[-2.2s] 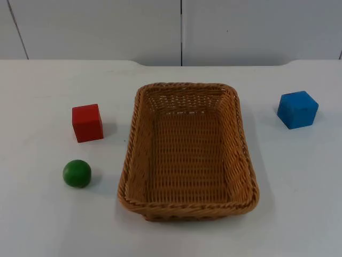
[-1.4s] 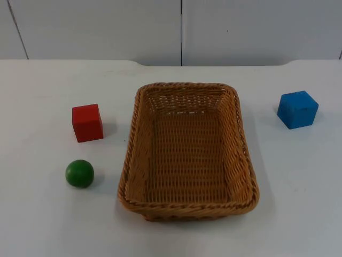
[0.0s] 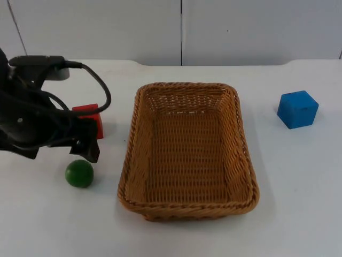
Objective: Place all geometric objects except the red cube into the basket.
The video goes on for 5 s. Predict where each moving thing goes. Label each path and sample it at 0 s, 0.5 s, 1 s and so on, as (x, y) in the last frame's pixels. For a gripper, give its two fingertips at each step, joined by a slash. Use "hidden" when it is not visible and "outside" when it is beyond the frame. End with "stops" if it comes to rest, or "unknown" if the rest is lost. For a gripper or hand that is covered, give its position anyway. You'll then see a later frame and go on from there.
green ball: (80, 173) (77, 173) (70, 173) (102, 137) (143, 93) (173, 167) (172, 177) stops
robot's left gripper: (41, 154)/(89, 156) (51, 167)/(90, 169) (60, 168)/(83, 168) (55, 108)/(79, 108) (130, 85)/(155, 89) (167, 162)/(188, 173) (158, 167)/(198, 185) (158, 83)/(211, 96) (73, 41)/(134, 60) outside outside

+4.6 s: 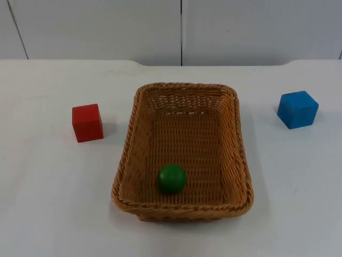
blue cube: (298, 110) (298, 110) (298, 110) (298, 110) (298, 110) (298, 110) (298, 110) (293, 81) (286, 45) (247, 49) (191, 104)
robot's right gripper: outside outside outside (335, 59)/outside (289, 97)/(326, 86) (280, 117)/(316, 108) (278, 113)/(314, 105) (292, 90)/(313, 86) (322, 19)/outside (206, 47)/(228, 39) (179, 107)/(198, 97)

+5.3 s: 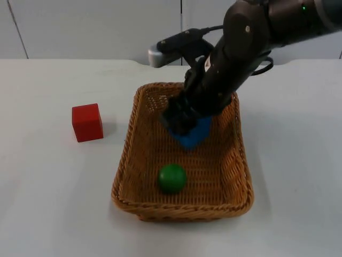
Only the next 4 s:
robot's right gripper: (178, 126)/(198, 115) (175, 88)/(201, 75) outside outside outside outside outside outside outside

